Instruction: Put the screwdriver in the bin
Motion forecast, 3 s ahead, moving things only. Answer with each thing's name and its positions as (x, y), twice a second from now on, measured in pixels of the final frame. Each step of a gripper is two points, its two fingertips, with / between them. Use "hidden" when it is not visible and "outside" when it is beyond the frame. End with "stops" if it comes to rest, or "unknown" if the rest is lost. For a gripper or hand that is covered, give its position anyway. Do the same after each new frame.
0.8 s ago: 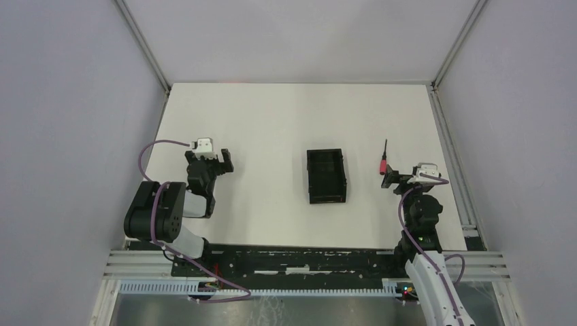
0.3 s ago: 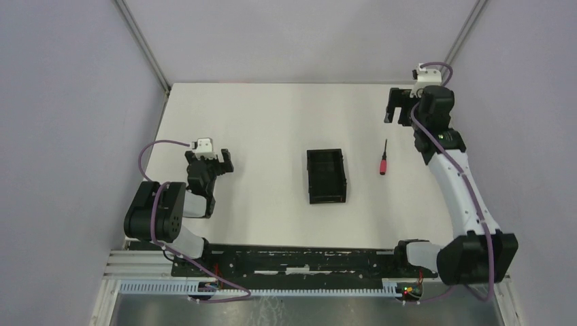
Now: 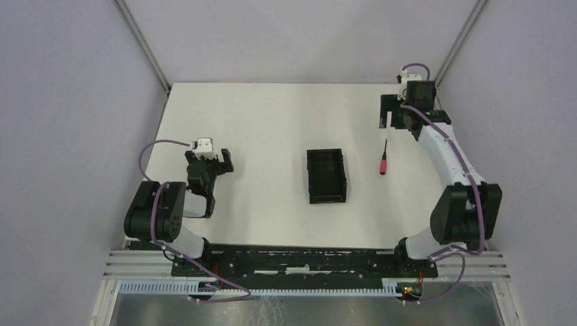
red-handled screwdriver: (384, 159) (384, 159) (387, 143) (339, 156) (326, 171) (325, 179) (324, 179)
right gripper: (382, 128)/(396, 129) (381, 156)/(390, 156) (383, 146)/(392, 144) (338, 162)/(346, 159) (323, 172)/(331, 169) (335, 171)/(345, 168) (360, 162)/(373, 162)

